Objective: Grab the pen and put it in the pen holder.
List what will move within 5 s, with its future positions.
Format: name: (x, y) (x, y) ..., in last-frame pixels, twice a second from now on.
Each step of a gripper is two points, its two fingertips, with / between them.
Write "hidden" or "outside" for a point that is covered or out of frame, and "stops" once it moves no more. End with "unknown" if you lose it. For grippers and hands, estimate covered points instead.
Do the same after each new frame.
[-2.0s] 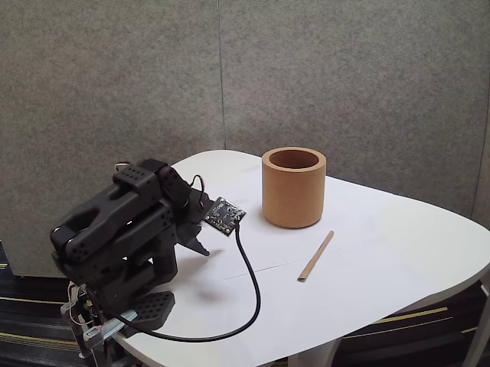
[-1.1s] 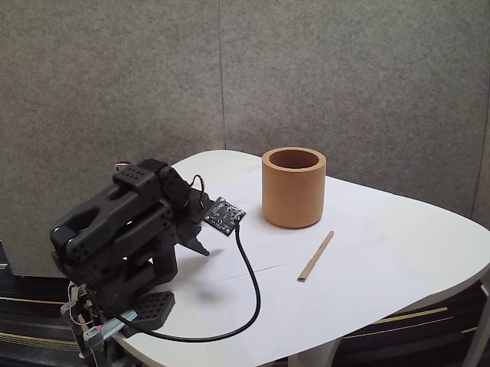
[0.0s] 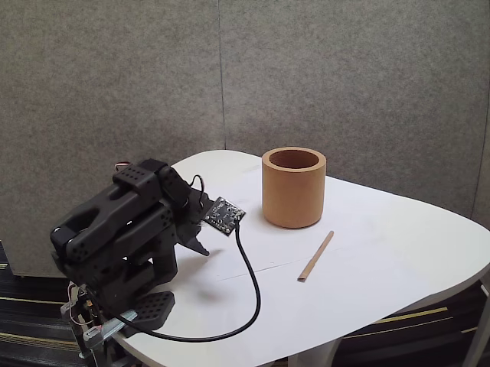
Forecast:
gripper: (208, 259)/(213, 243) (222, 237)/(227, 220) (250, 182)/(256, 166) (302, 182)/(316, 169) (316, 212)/(334, 202) (291, 246)/(311, 245) (303, 256)/(323, 254) (304, 264)/(323, 263) (302, 262)/(302, 262) stops

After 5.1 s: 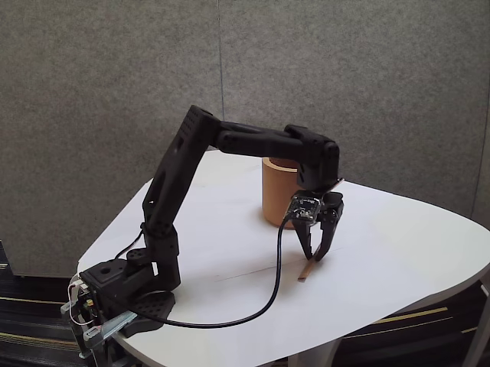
thin brown pen: (316, 256) (317, 211) (318, 166) (318, 124) (315, 97) (310, 95) (300, 131) (295, 161) (302, 168) (307, 172) (309, 173)
gripper: (300, 262)/(300, 262) (316, 223)/(316, 223) (309, 166)/(310, 166) (326, 123)/(326, 123) (322, 66)/(322, 66) (315, 94)/(315, 94) (314, 124)/(314, 124) (299, 150)/(299, 150) (302, 151)/(294, 148) (303, 147)/(284, 140) (312, 75)/(292, 70)

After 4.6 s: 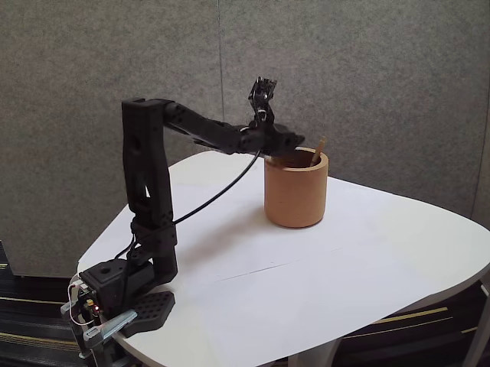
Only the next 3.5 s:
gripper: (304, 136)/(285, 129) (313, 58)/(292, 53) (289, 65)/(274, 48) (246, 177)/(246, 151) (212, 255)/(225, 233) (208, 267)/(221, 246) stops

